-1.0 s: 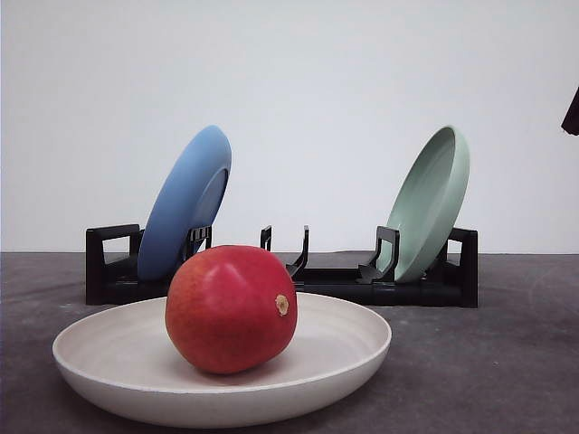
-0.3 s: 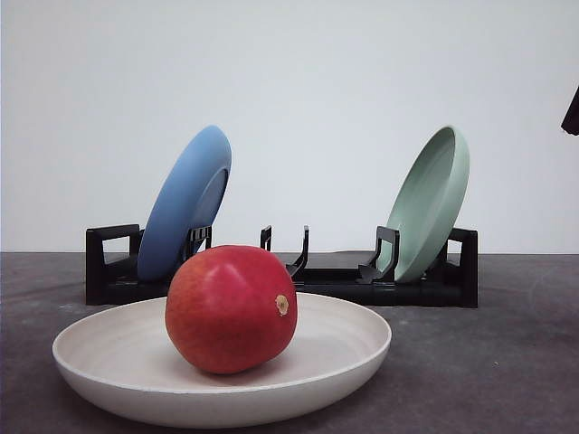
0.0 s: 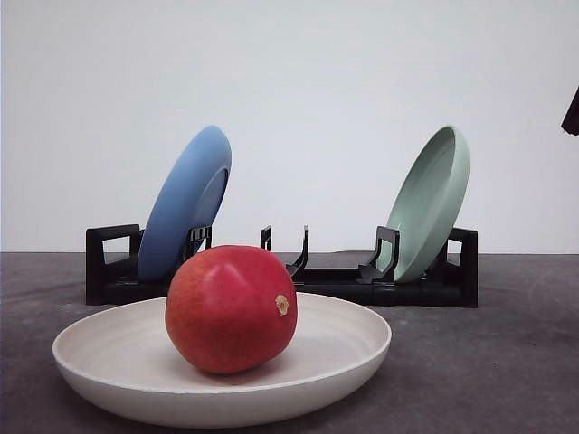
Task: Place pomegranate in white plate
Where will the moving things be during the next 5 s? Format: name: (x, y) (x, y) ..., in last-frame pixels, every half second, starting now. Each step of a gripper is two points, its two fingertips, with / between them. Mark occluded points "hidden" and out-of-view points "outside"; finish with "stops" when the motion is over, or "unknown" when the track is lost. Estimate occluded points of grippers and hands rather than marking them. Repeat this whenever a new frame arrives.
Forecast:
black robot gripper: (567, 131)/(575, 134) (572, 117)/(577, 120) outside outside outside outside outside outside outside outside outside

